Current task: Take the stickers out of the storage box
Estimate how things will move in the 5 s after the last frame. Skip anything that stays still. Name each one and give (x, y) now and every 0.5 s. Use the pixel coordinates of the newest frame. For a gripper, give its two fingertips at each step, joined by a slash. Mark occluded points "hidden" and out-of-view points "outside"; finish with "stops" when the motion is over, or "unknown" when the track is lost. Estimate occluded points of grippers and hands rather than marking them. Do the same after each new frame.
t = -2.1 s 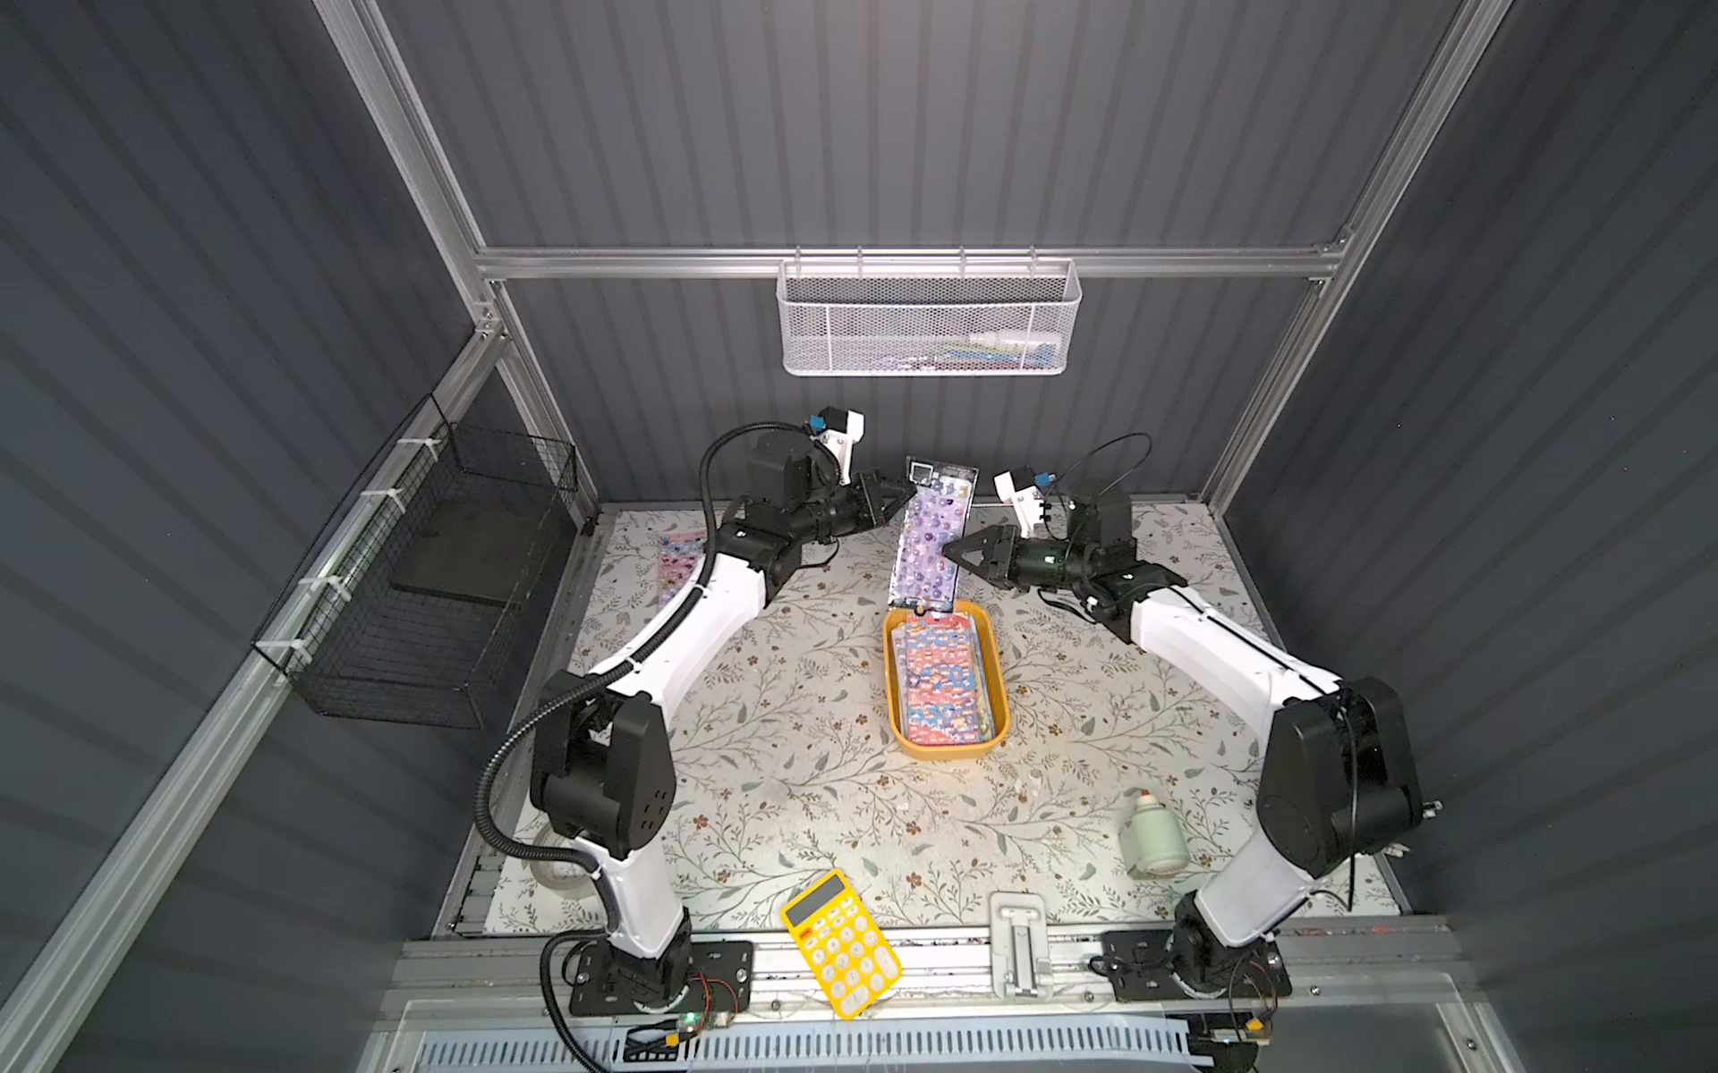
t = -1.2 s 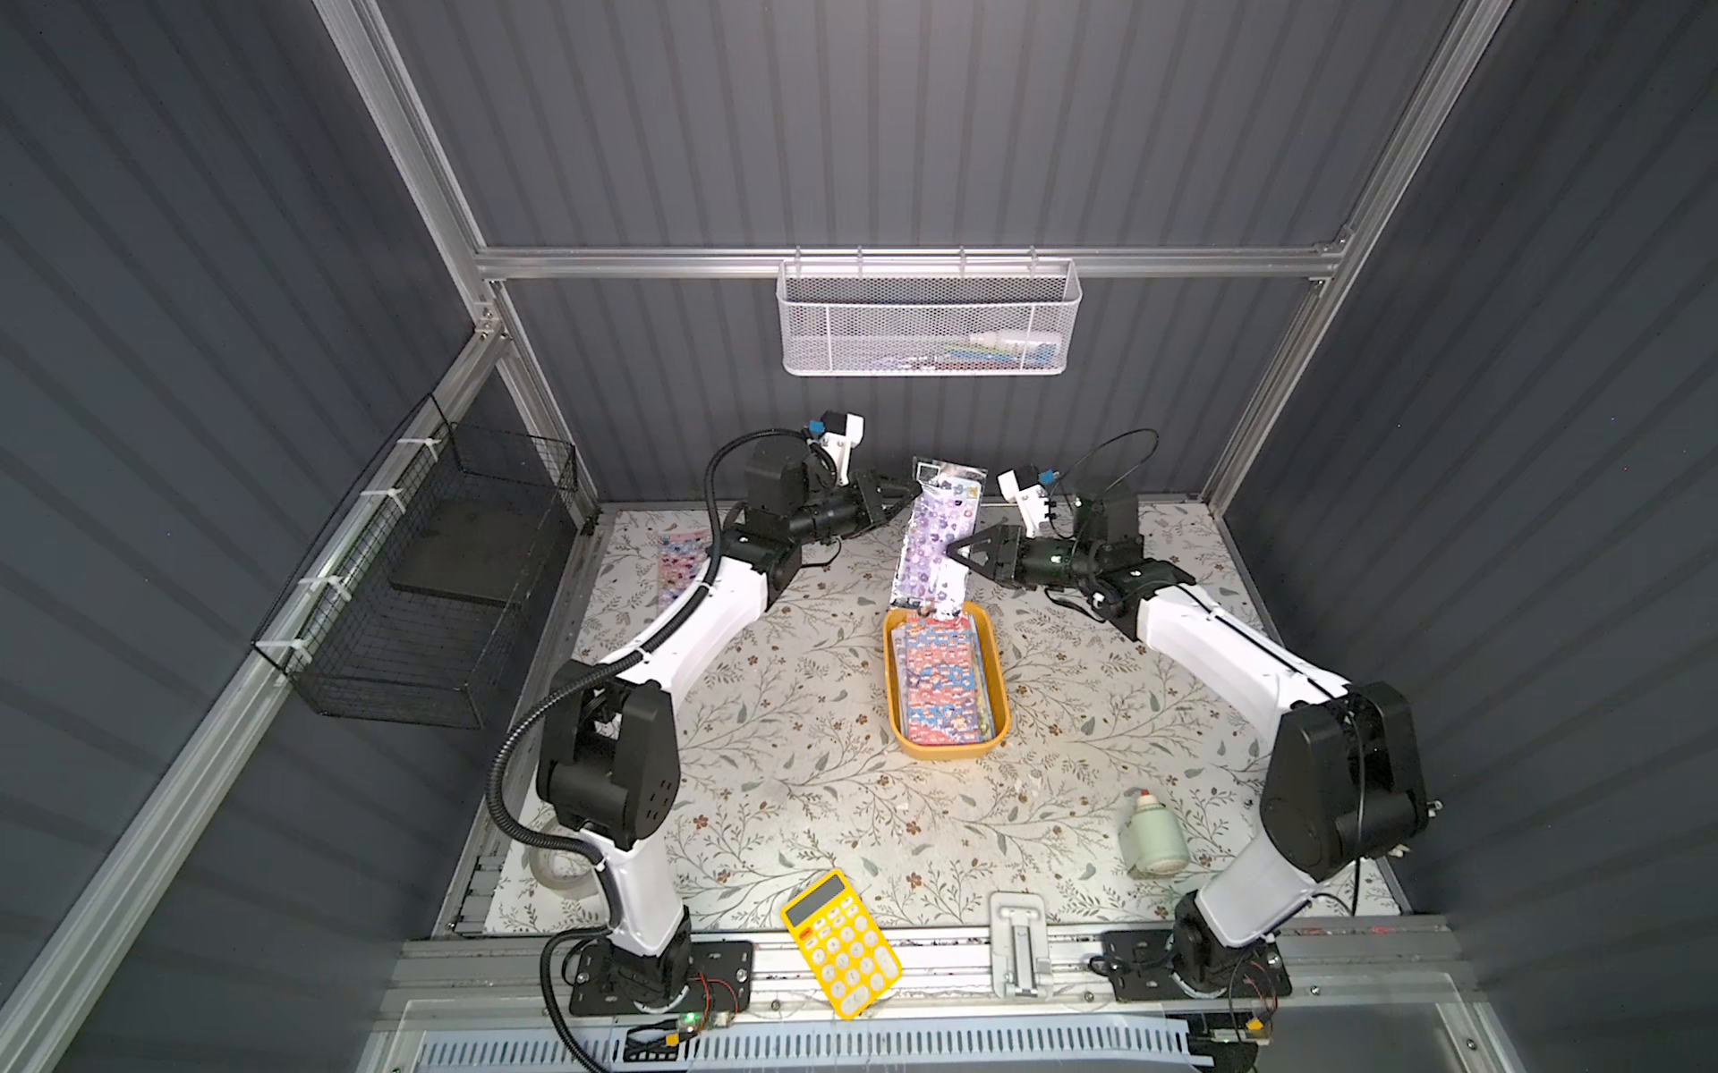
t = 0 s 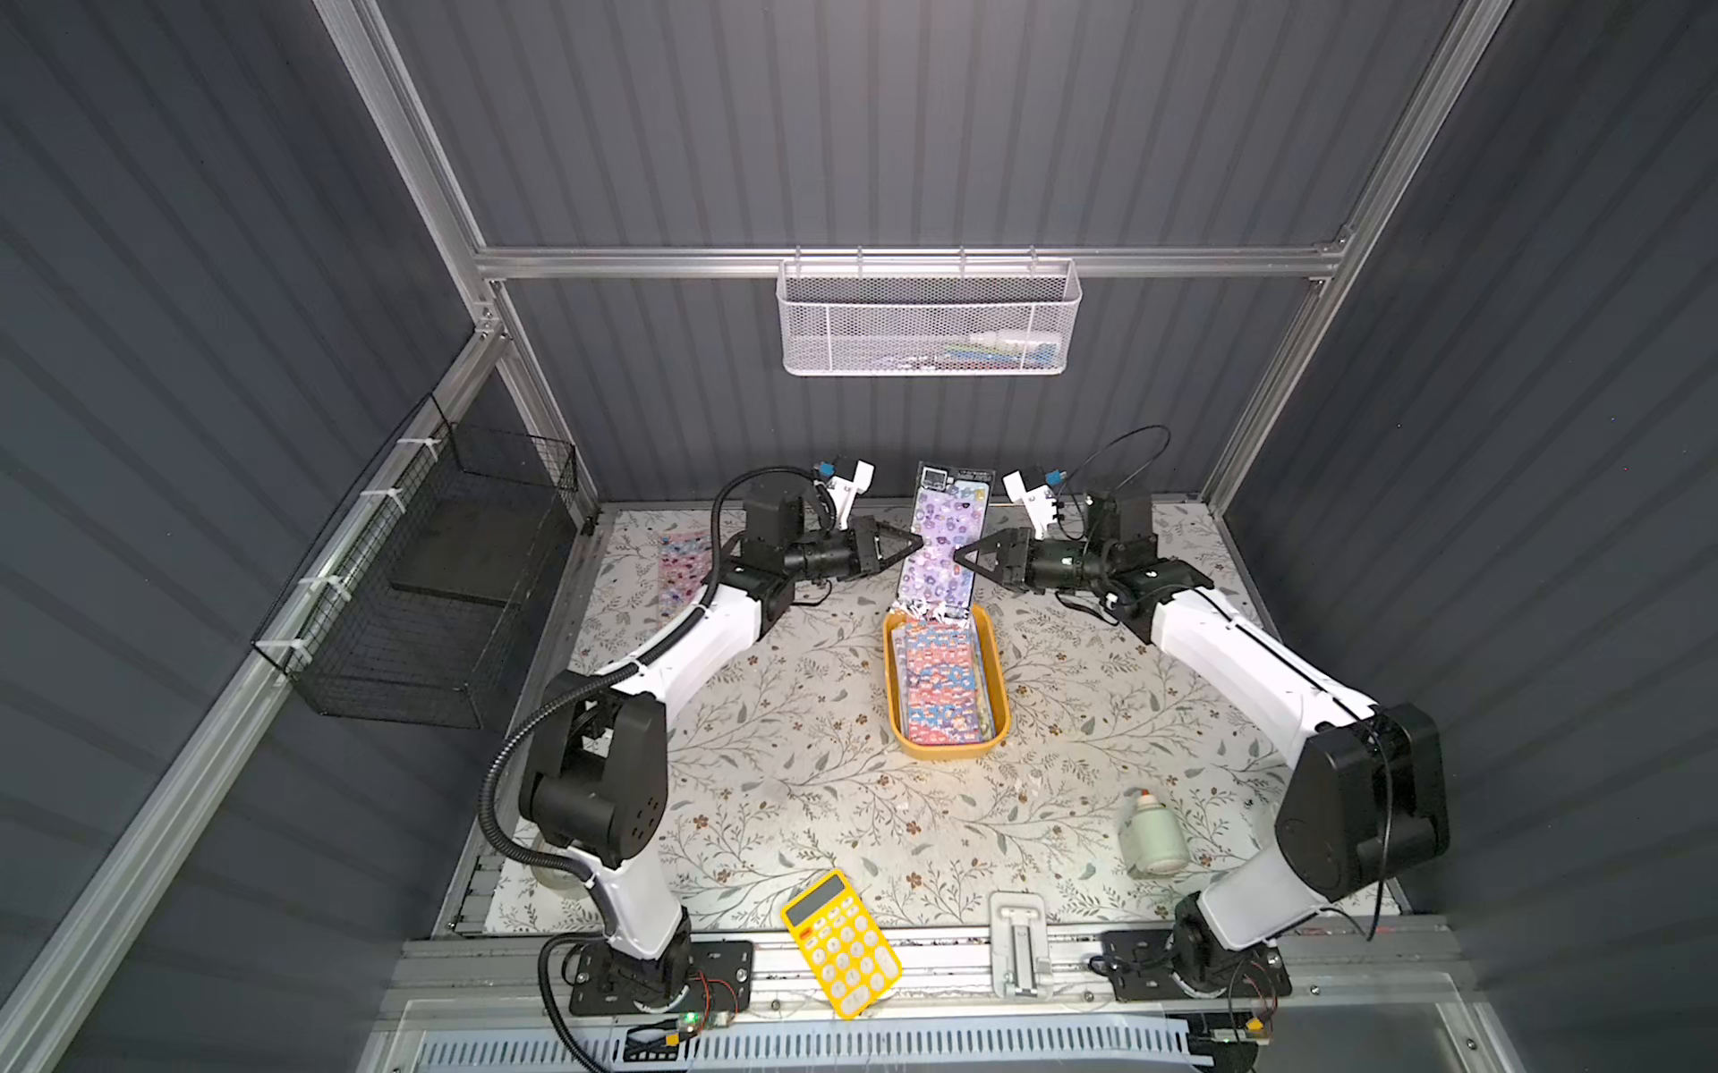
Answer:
purple sticker sheet: (942, 545) (889, 520) (808, 541) (782, 561) (771, 577) stops
robot's left gripper: (920, 541)/(920, 541) (866, 519)/(866, 519) (785, 533)/(786, 533) (763, 563)/(764, 563) (749, 582)/(752, 581) (729, 587)/(743, 584) (742, 552)/(765, 548) (817, 597)/(842, 594) (876, 611)/(903, 610) (878, 621)/(910, 619) (876, 626)/(908, 624)
robot's right gripper: (955, 556)/(960, 558) (981, 533)/(1022, 540) (1025, 551)/(1077, 561) (1045, 558)/(1096, 570) (1047, 561)/(1097, 574) (1046, 558)/(1093, 571) (1049, 559)/(1096, 571) (989, 616)/(1033, 610) (994, 647)/(1001, 647) (977, 660)/(1002, 662) (969, 663)/(989, 665)

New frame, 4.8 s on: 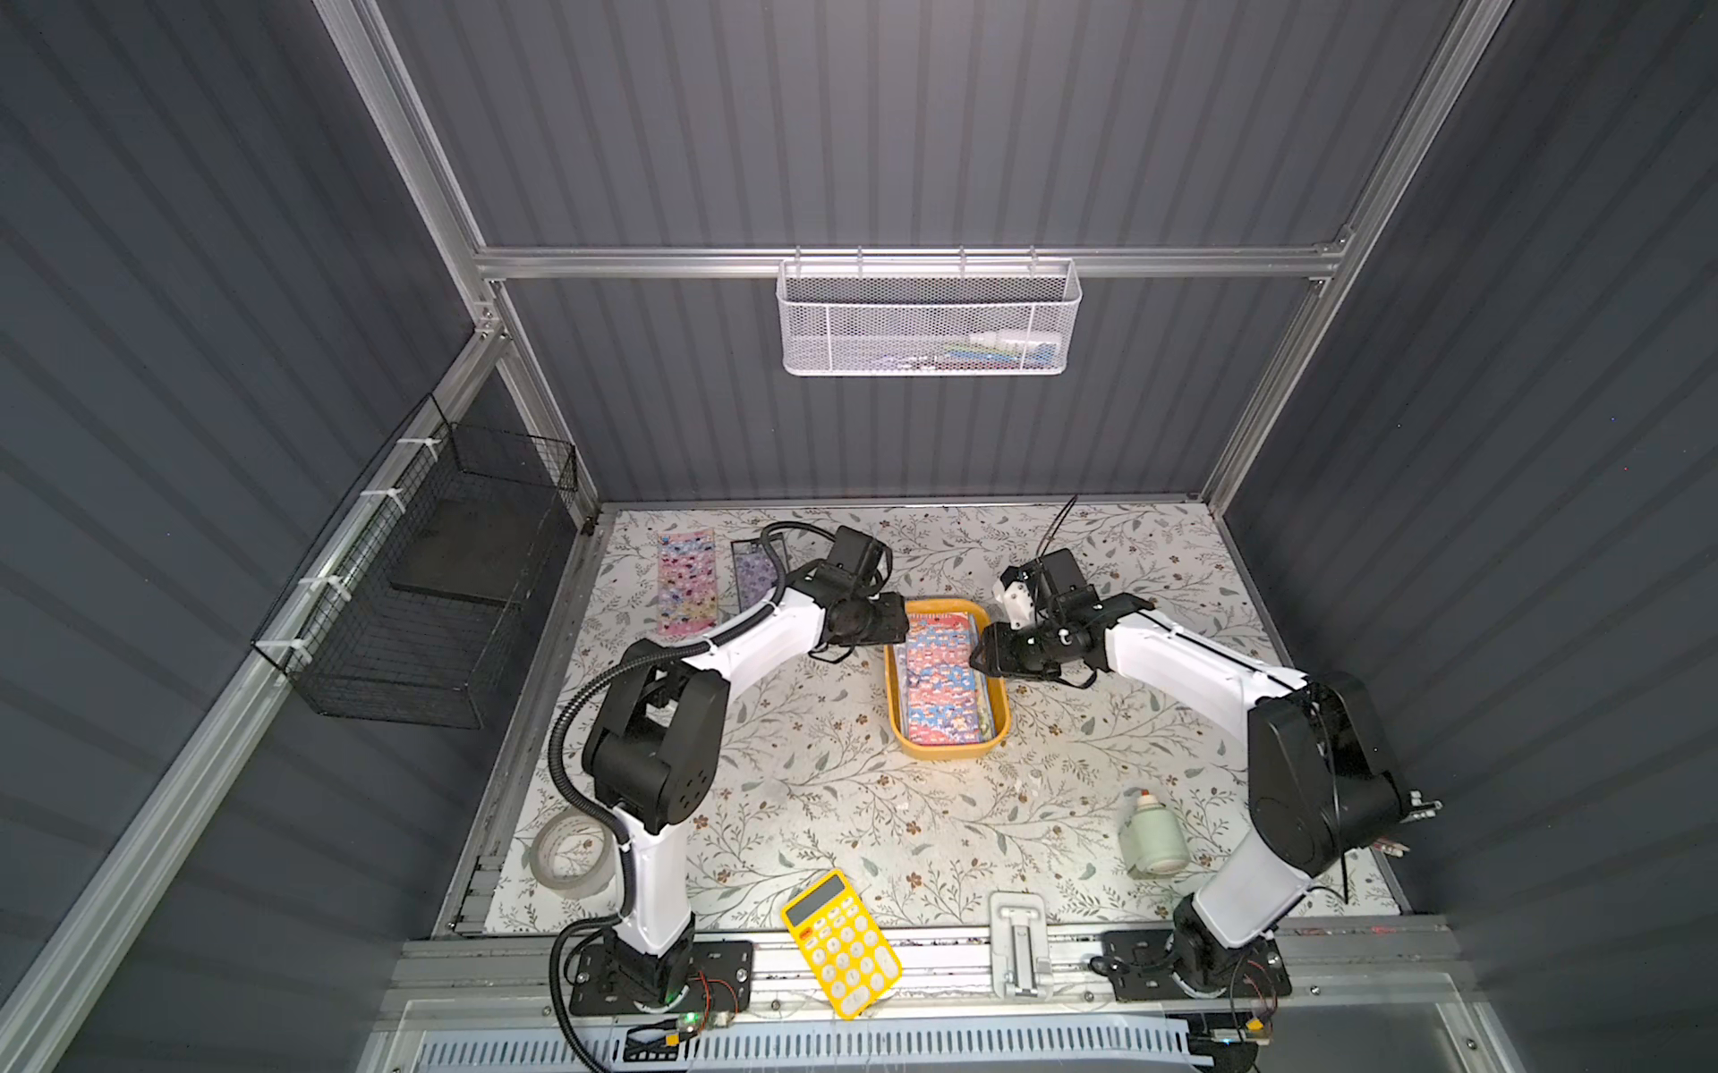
pink and blue sticker sheet: (940, 679) (940, 679) (940, 679) (939, 679) (935, 680) (937, 676) (955, 664) (964, 652) (950, 638) (954, 618) (952, 602)
robot's left gripper: (876, 628)/(908, 626) (878, 627)/(909, 625) (883, 629)/(913, 627) (881, 629)/(913, 627) (877, 629)/(910, 627) (879, 629)/(911, 627) (873, 608)/(929, 606) (874, 585)/(916, 577) (919, 605)/(948, 596) (941, 587)/(941, 587) (925, 557)/(926, 557)
robot's right gripper: (971, 662)/(994, 664) (959, 662)/(976, 664) (940, 660)/(956, 663) (940, 653)/(965, 652) (948, 666)/(972, 666) (946, 662)/(947, 662) (973, 644)/(973, 644) (988, 630)/(988, 630) (970, 620)/(970, 620) (963, 612)/(982, 625) (967, 611)/(987, 624)

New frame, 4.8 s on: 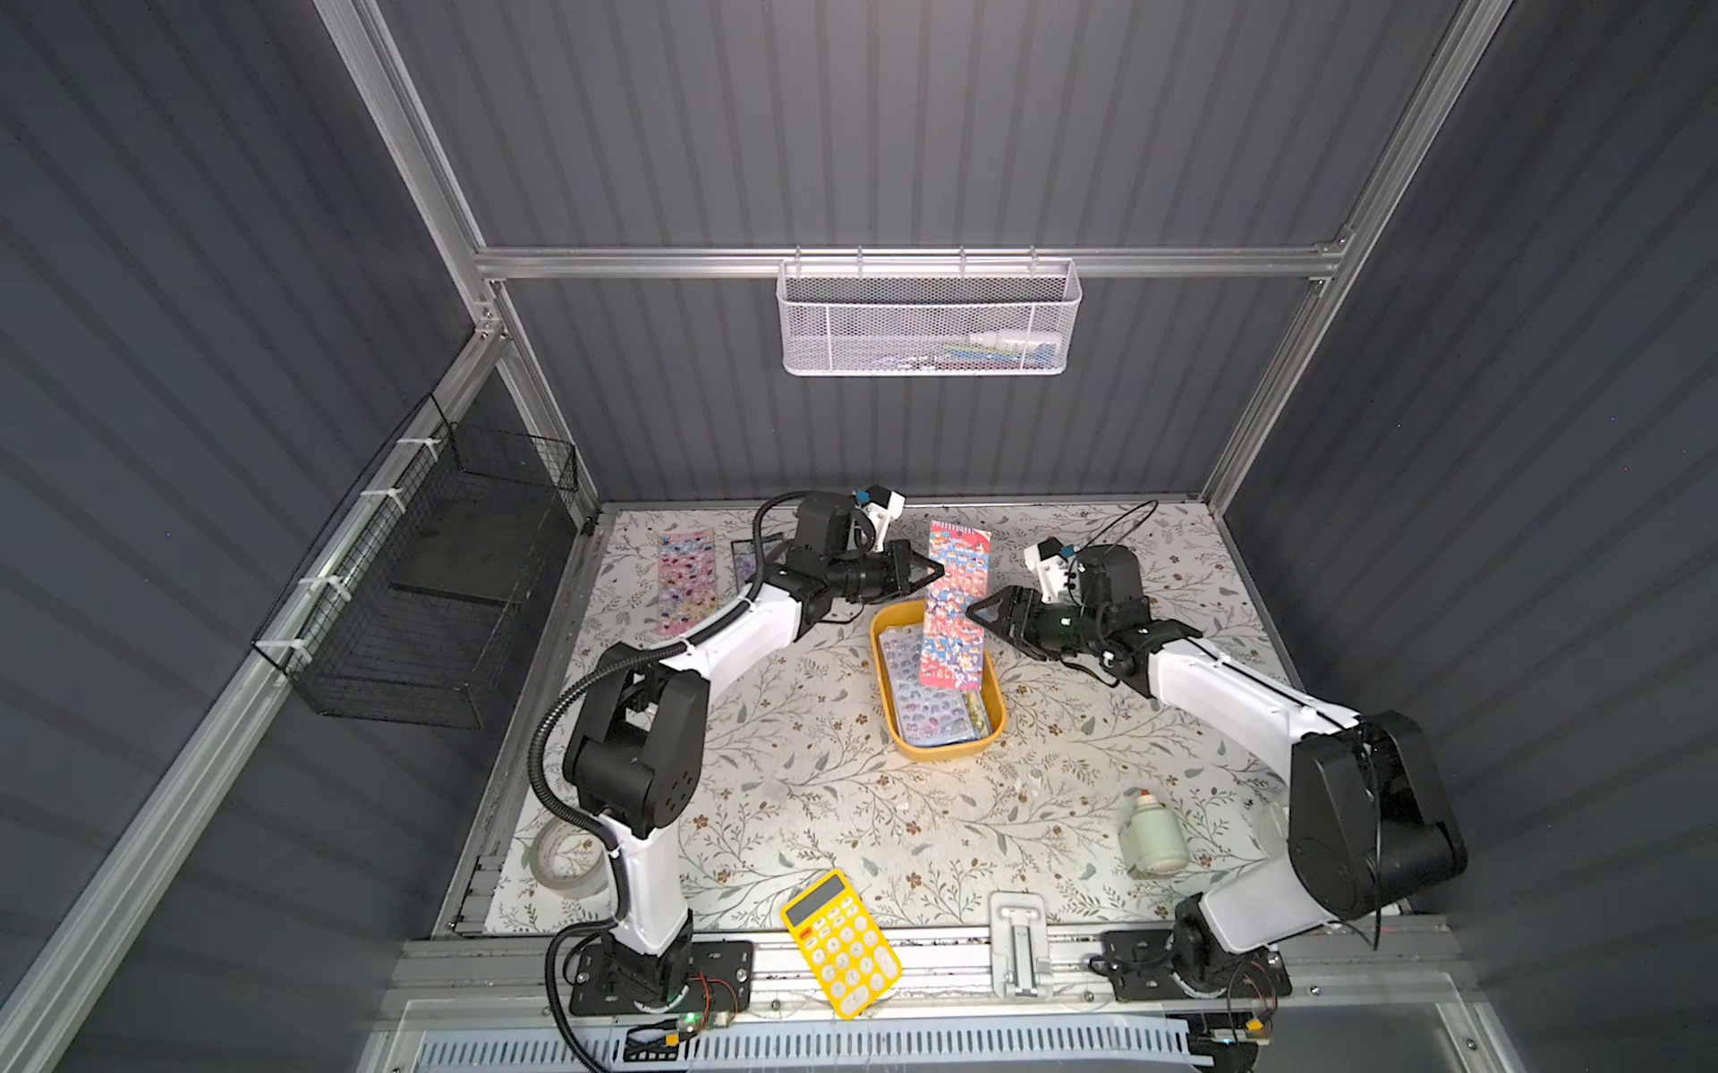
pink and blue sticker sheet: (956, 606) (947, 595) (938, 583) (934, 570) (930, 553) (868, 549) (850, 568) stops
robot's left gripper: (939, 568)/(939, 568) (919, 543)/(919, 543) (906, 560)/(924, 551) (907, 599)/(913, 595) (909, 561)/(909, 561) (845, 570)/(846, 570) (834, 569)/(834, 569) (826, 588)/(826, 587) (798, 591)/(838, 564) (789, 555)/(829, 530) (819, 603)/(860, 586)
robot's right gripper: (969, 613)/(990, 626) (950, 611)/(965, 623) (950, 608)/(950, 608) (950, 588)/(950, 588) (952, 588)/(969, 599) (977, 588)/(1000, 600) (992, 592)/(1033, 614) (1000, 602)/(1044, 625) (1021, 598)/(1063, 617) (974, 629)/(1015, 625) (940, 659)/(970, 654)

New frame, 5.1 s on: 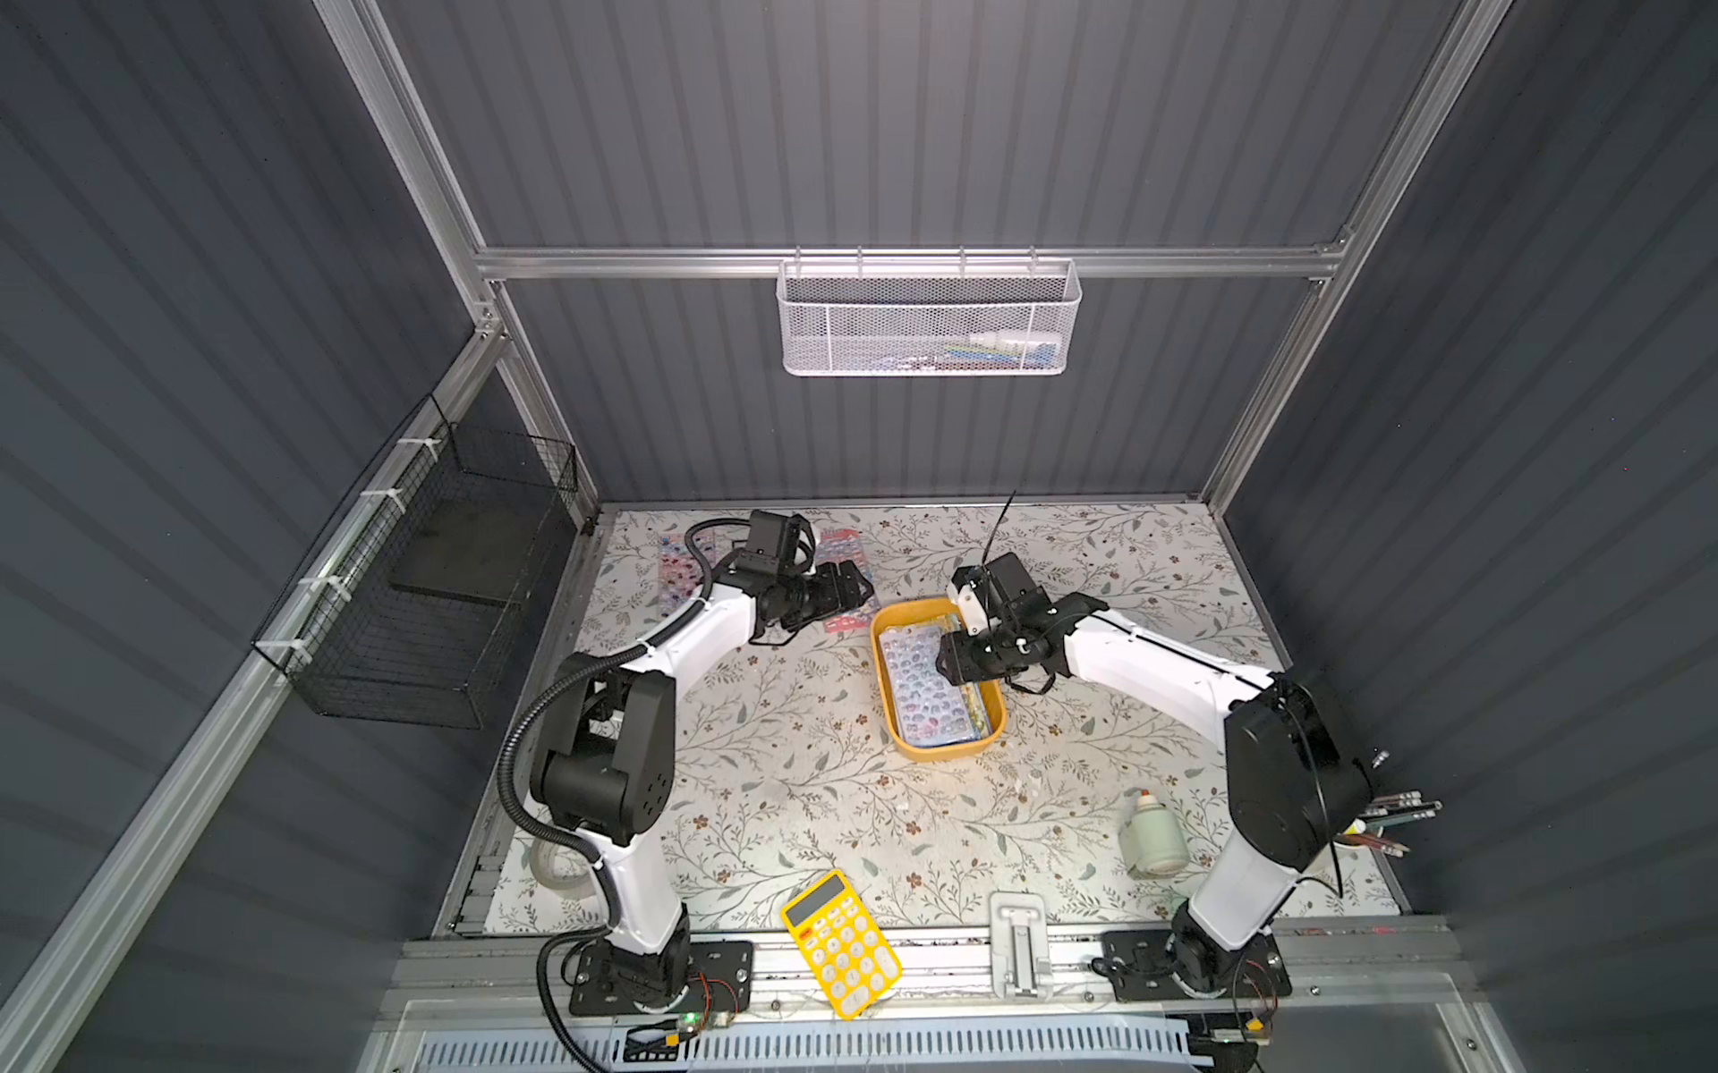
pale blue sticker sheet: (926, 684) (926, 684) (926, 684) (926, 684) (926, 684) (926, 684) (926, 684) (931, 684) (951, 678) (971, 672) (978, 669)
robot's left gripper: (827, 606)/(870, 590) (833, 611)/(883, 593) (836, 607)/(881, 590) (836, 605)/(881, 590) (840, 604)/(884, 588) (850, 632)/(892, 619) (860, 641)/(901, 628) (862, 636)/(902, 622) (865, 626)/(905, 612) (935, 606)/(941, 604) (956, 648)/(956, 648)
robot's right gripper: (938, 665)/(967, 660) (934, 683)/(959, 678) (939, 683)/(953, 681) (953, 658)/(954, 658) (955, 640)/(977, 639) (938, 676)/(961, 673) (948, 674)/(953, 673) (953, 665)/(953, 665) (981, 641)/(981, 641) (1014, 653)/(1015, 653) (1001, 649)/(1018, 652)

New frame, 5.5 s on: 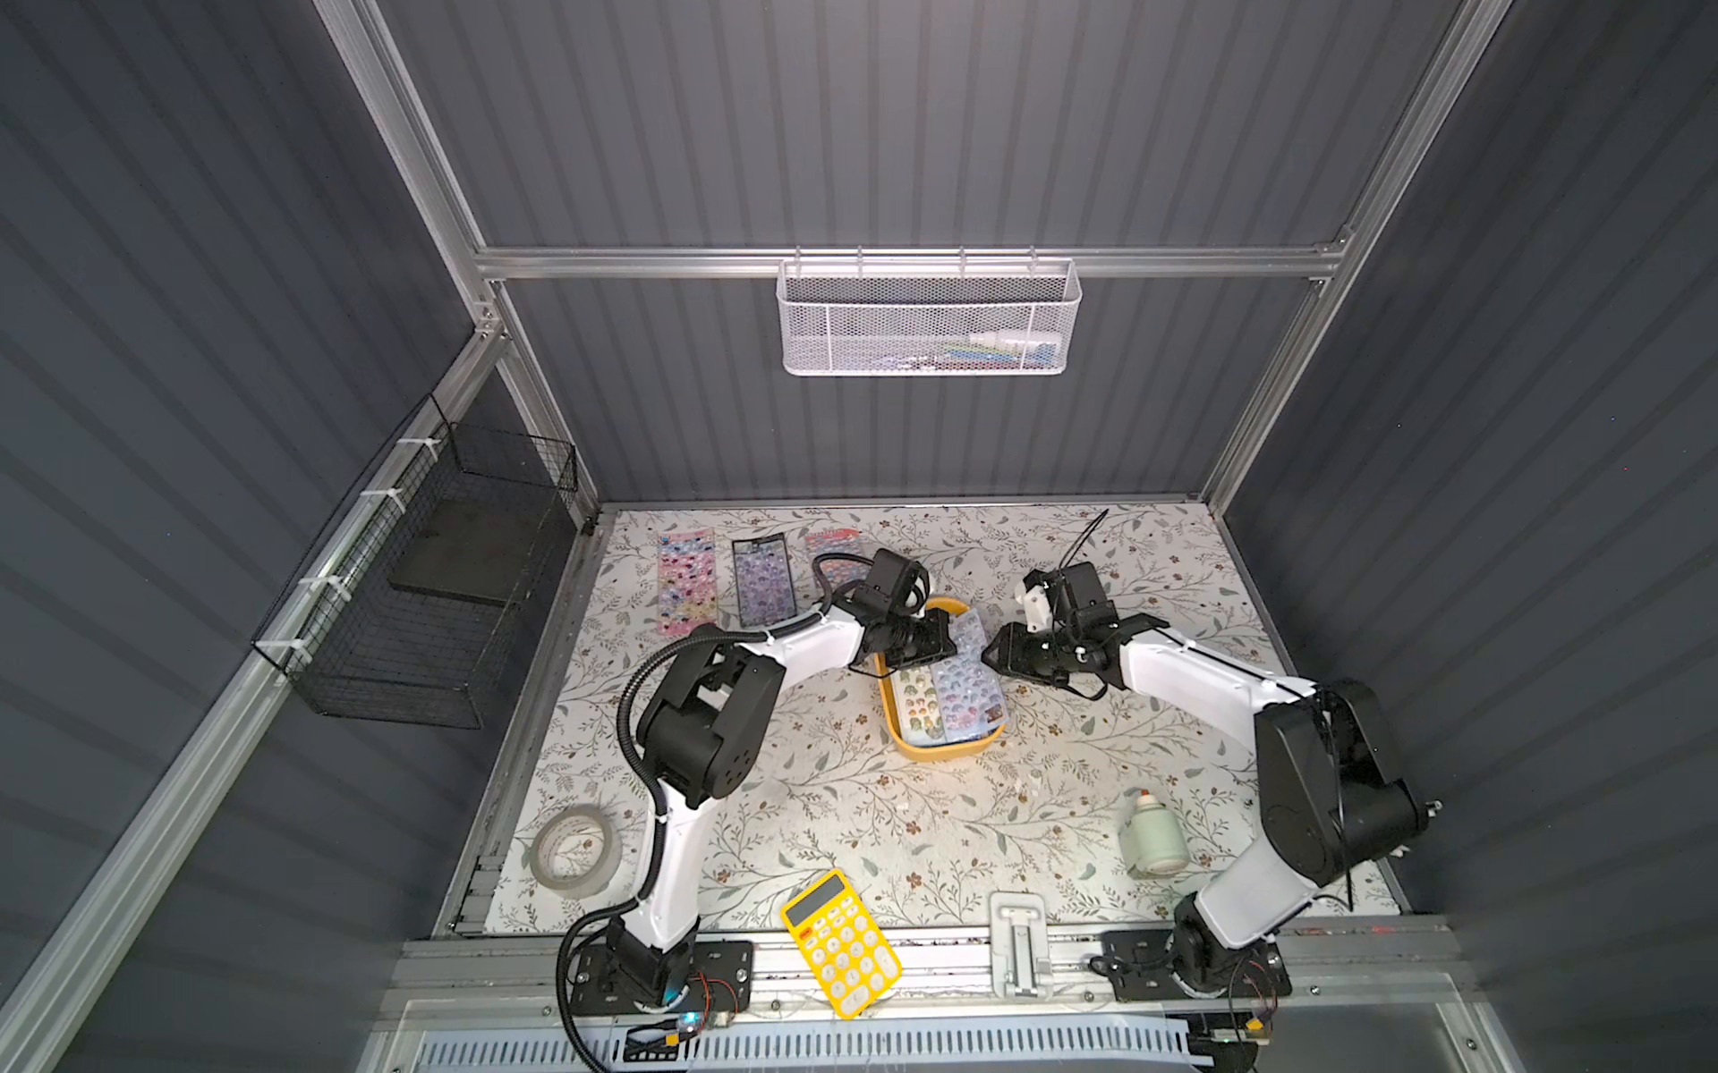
pale blue sticker sheet: (966, 673) (966, 673) (974, 671) (985, 668) (993, 666) (1028, 646) (1028, 609) (966, 596) (952, 579) (937, 563) (871, 575)
robot's left gripper: (957, 650)/(957, 650) (971, 643)/(971, 643) (979, 638)/(980, 638) (972, 643)/(974, 643) (960, 651)/(961, 651) (956, 653)/(958, 652) (951, 600)/(993, 595) (895, 544)/(949, 539) (892, 562)/(926, 557) (923, 558)/(923, 558) (853, 565)/(853, 565)
robot's right gripper: (983, 657)/(1003, 662) (985, 664)/(1001, 668) (998, 663)/(1002, 663) (1010, 659)/(1017, 660) (1018, 659)/(1018, 659) (1056, 638)/(1056, 638) (1050, 599)/(1050, 599) (991, 585)/(991, 585) (974, 568)/(974, 568) (963, 561)/(964, 562) (955, 557)/(967, 564)

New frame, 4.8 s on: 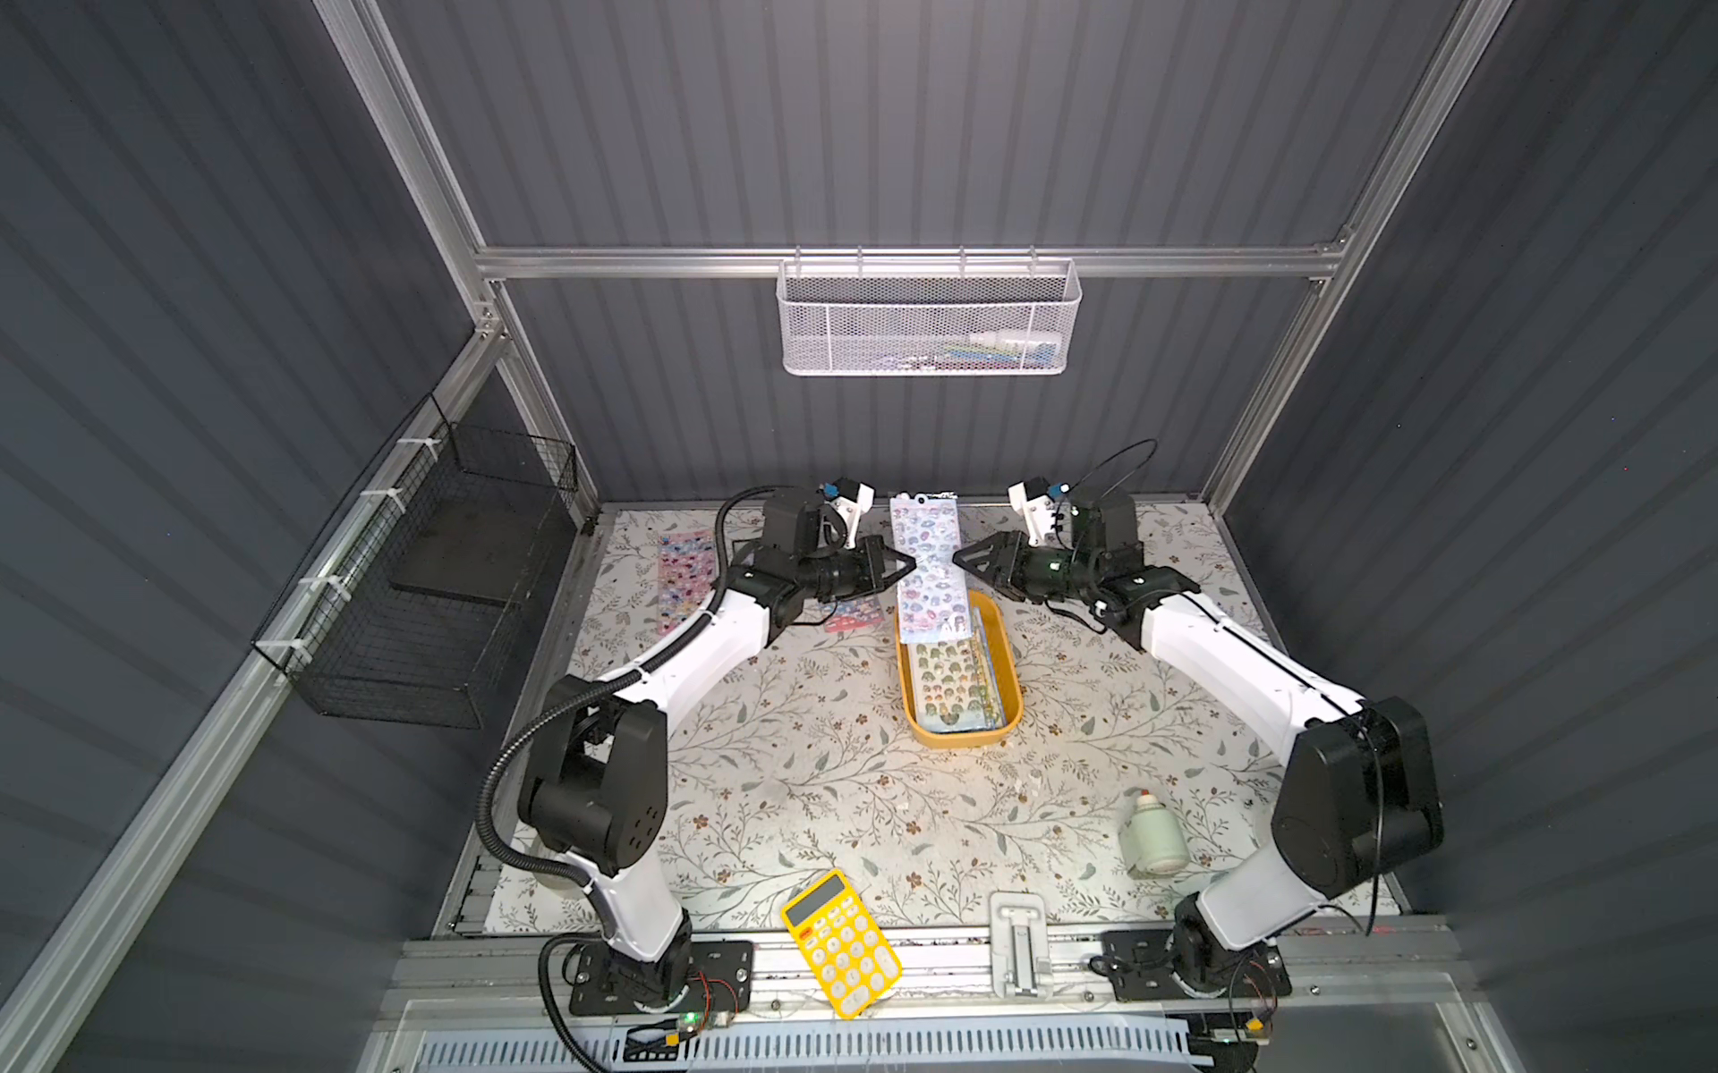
pale blue sticker sheet: (929, 569) (784, 585) (797, 596) (837, 585) (876, 574) (915, 563) (926, 574) stops
yellow storage box: (958, 671) (958, 671) (958, 671) (960, 682) (962, 694) (964, 706) (961, 711) (955, 715) stops
pale green sticker sheet: (948, 673) (948, 673) (948, 673) (951, 686) (955, 698) (958, 711) (956, 714) (948, 720) stops
robot's left gripper: (910, 562)/(910, 562) (772, 584)/(773, 584) (782, 587)/(782, 586) (843, 526)/(843, 526) (887, 534)/(887, 534) (905, 557)/(906, 557) (905, 567)/(916, 560) (888, 536)/(928, 512) (845, 502)/(888, 486) (815, 610)/(838, 603) (847, 649)/(879, 642)
robot's right gripper: (955, 558)/(966, 565) (959, 561)/(972, 567) (968, 607)/(996, 608) (998, 663)/(1016, 663) (1015, 701)/(1018, 701) (1018, 725)/(1021, 725) (1016, 731)/(1019, 731) (1018, 738)/(1021, 738) (996, 739)/(1007, 739) (980, 668)/(1008, 666) (948, 681)/(974, 677)

